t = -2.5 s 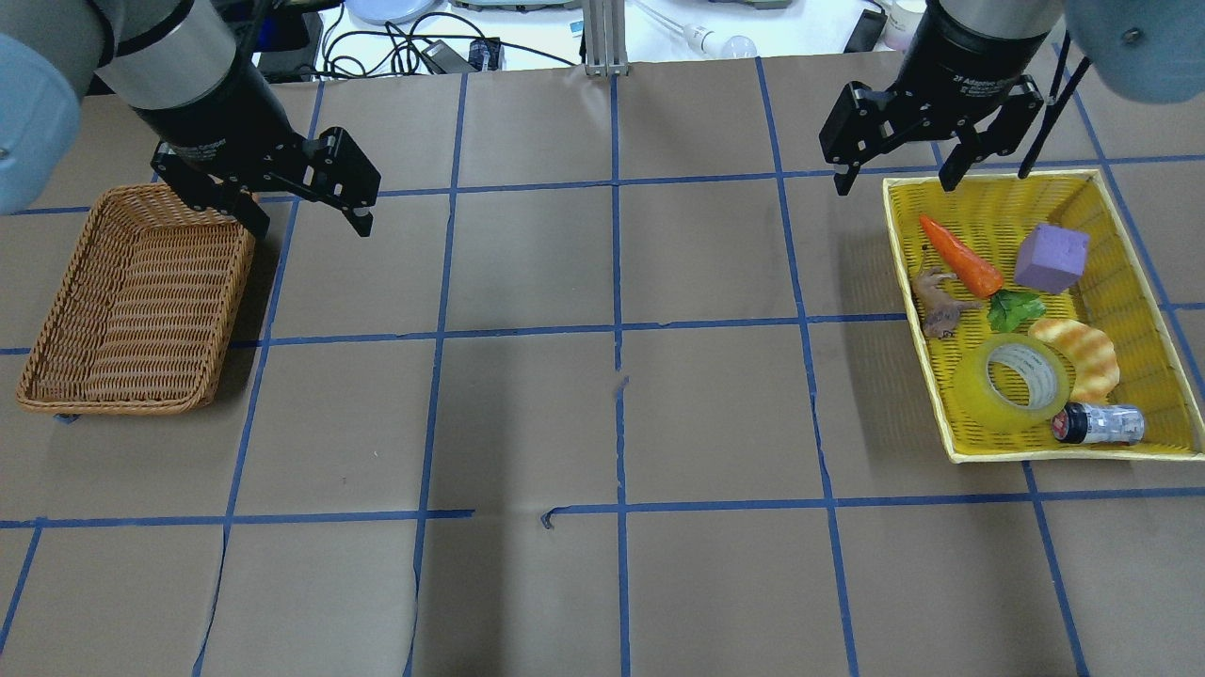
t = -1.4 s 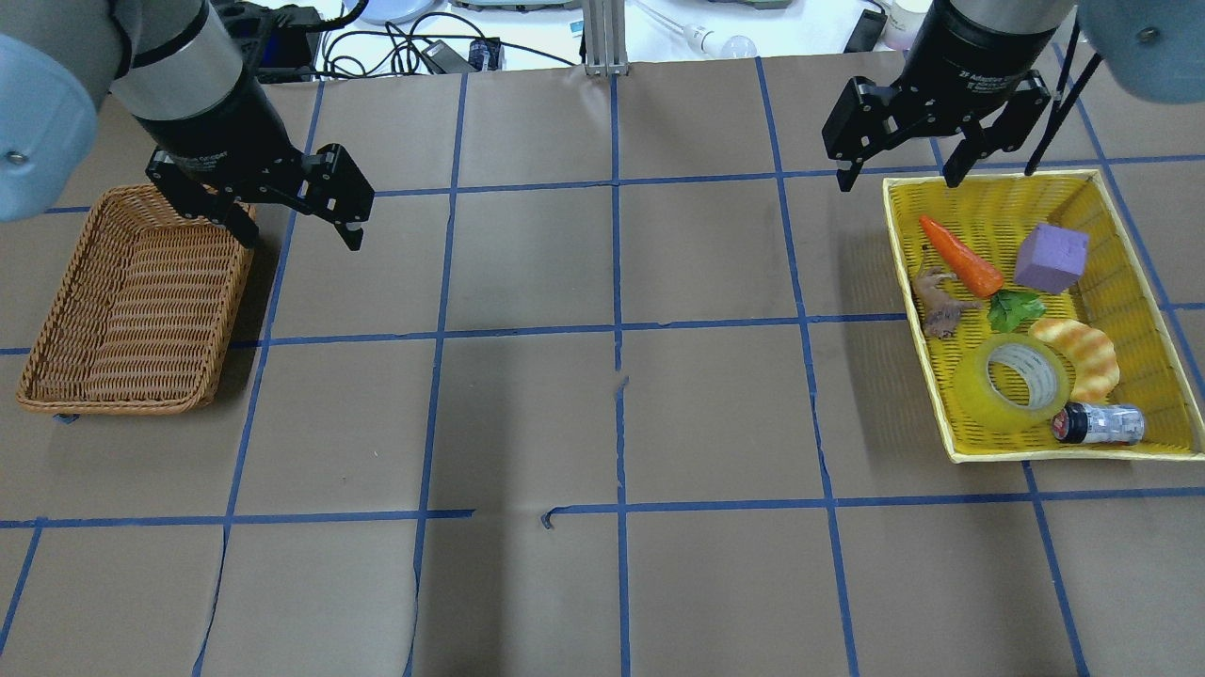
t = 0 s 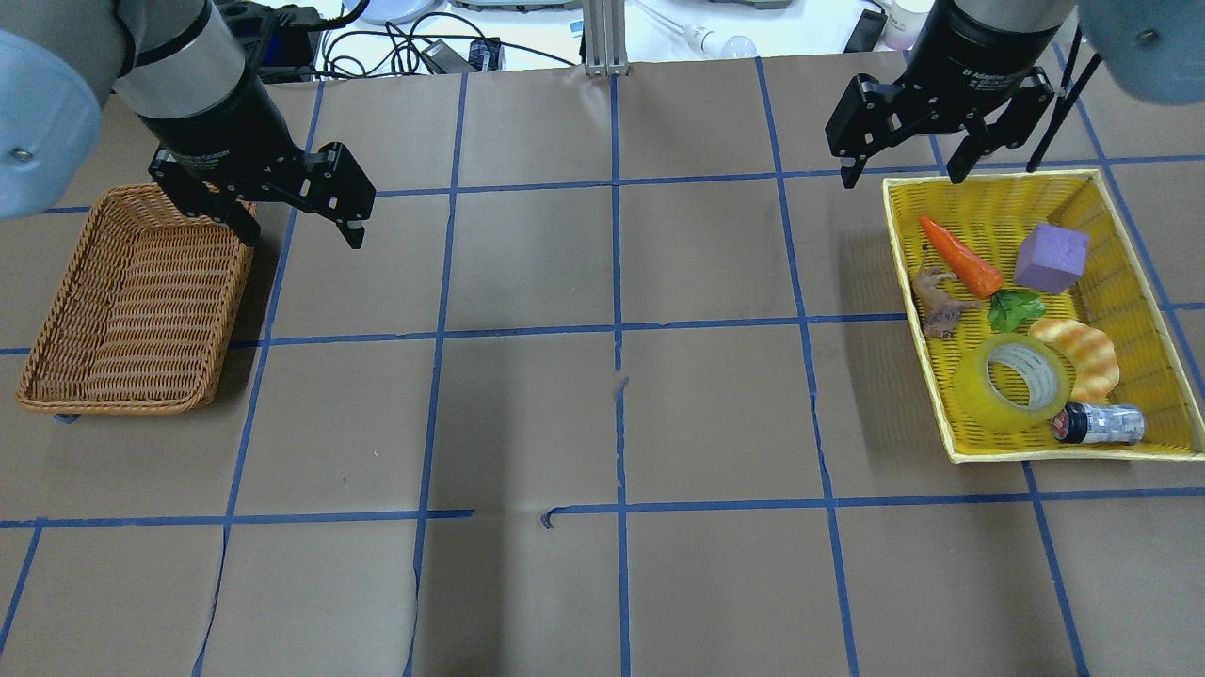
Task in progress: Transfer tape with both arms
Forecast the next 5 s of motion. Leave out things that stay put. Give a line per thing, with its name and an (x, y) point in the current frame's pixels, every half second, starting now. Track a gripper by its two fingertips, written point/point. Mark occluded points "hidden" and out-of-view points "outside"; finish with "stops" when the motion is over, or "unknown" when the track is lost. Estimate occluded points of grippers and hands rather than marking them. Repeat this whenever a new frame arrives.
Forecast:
yellow tape roll: (1011, 382) (1011, 382) (1011, 382) (1011, 382) (1011, 382) (1004, 385) (984, 322) (929, 272) (740, 297) (649, 331) (585, 367)
robot's right gripper: (850, 180)/(948, 176) (900, 184)/(995, 187) (1007, 226)/(1088, 221) (1031, 325)/(1097, 312) (1013, 370)/(1071, 360) (1023, 377)/(1051, 373) (1051, 332)/(1066, 331) (963, 261)/(980, 262) (768, 292)/(786, 295) (641, 346)/(658, 350) (583, 380)/(598, 384)

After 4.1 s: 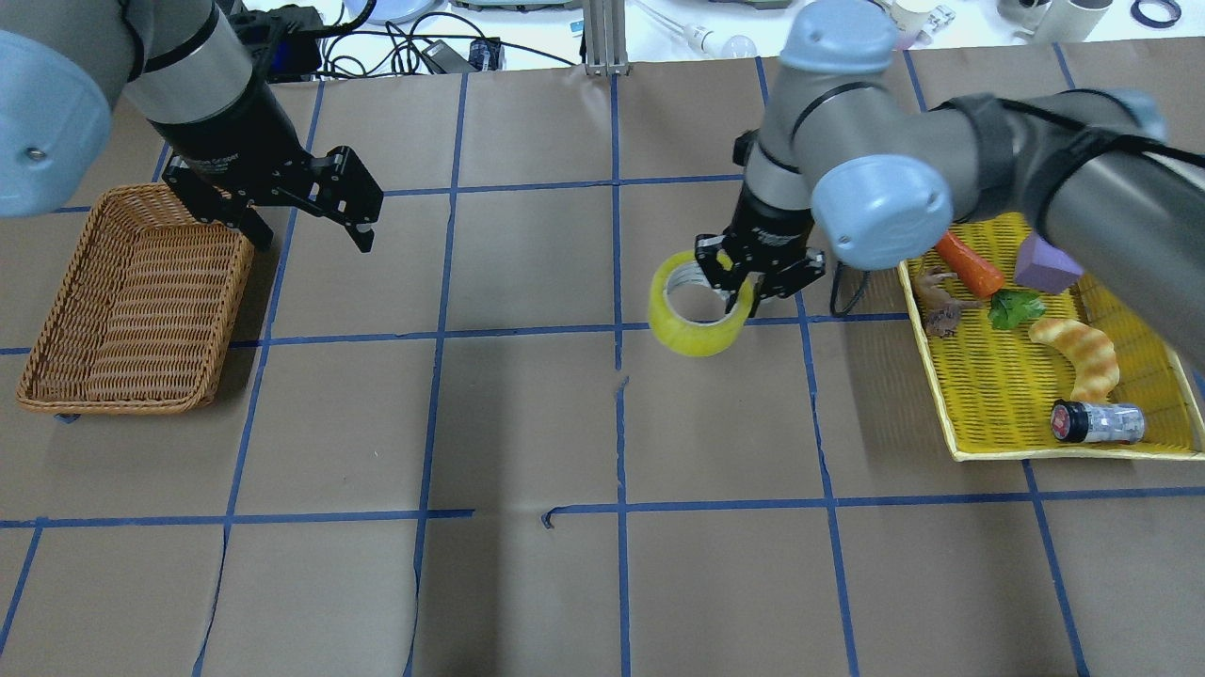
yellow tape roll: (700, 303) (636, 338) (571, 374) (554, 384) (554, 384) (554, 384) (554, 384) (554, 384) (554, 384) (553, 375) (535, 360)
robot's left gripper: (273, 245)/(365, 244) (273, 245)/(365, 244) (275, 247)/(367, 246) (287, 259)/(378, 256) (349, 285)/(431, 276) (406, 318)/(480, 311) (439, 334)/(508, 327) (476, 343)/(542, 338) (486, 385)/(549, 381) (492, 370)/(548, 369) (508, 359)/(523, 359)
robot's right gripper: (732, 307)/(749, 310) (622, 353)/(638, 357) (580, 384)/(596, 388) (564, 338)/(621, 356) (676, 256)/(748, 273) (795, 228)/(879, 238) (814, 188)/(902, 199) (816, 169)/(908, 183) (809, 176)/(901, 191) stops

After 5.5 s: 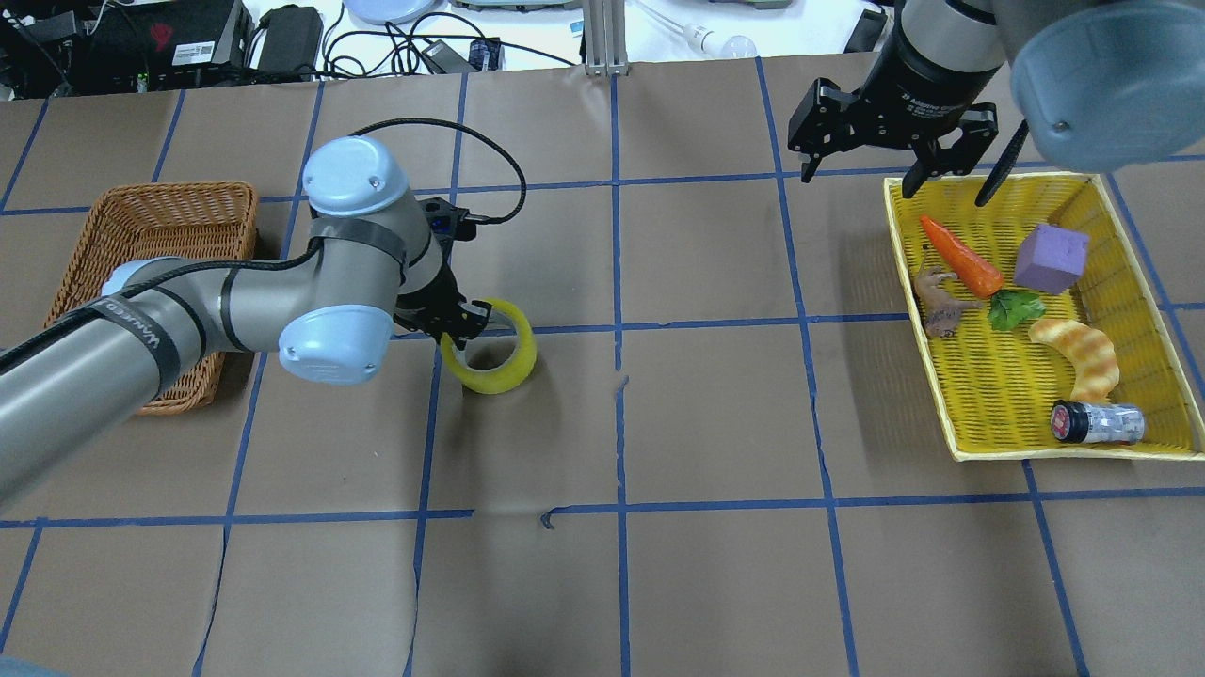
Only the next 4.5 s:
yellow tape roll: (488, 346) (343, 330) (175, 335) (108, 307) (146, 299) (166, 299) stops
robot's left gripper: (447, 340)/(462, 342) (304, 318)/(319, 322) (124, 326)/(138, 332) (63, 282)/(77, 289) (113, 285)/(125, 291) (84, 255)/(123, 271) (71, 197)/(140, 217) (183, 194)/(259, 196) (309, 229)/(393, 221) (340, 264)/(428, 253)
robot's right gripper: (809, 174)/(901, 189) (809, 173)/(902, 188) (816, 180)/(911, 195) (815, 236)/(913, 248) (819, 255)/(916, 260) (821, 257)/(918, 262) (822, 254)/(918, 259) (824, 254)/(921, 258) (833, 256)/(931, 258) (834, 256)/(931, 257)

